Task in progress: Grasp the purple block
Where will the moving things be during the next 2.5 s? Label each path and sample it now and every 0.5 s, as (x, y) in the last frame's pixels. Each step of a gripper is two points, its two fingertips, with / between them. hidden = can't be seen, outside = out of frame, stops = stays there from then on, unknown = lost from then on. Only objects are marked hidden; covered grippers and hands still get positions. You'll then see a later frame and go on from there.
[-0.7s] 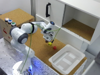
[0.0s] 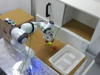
gripper: (48, 38)/(46, 37) (50, 39)/(45, 36) (49, 37)/(44, 35) (49, 37)/(43, 37) (50, 38)/(44, 38) (50, 39)/(45, 40)

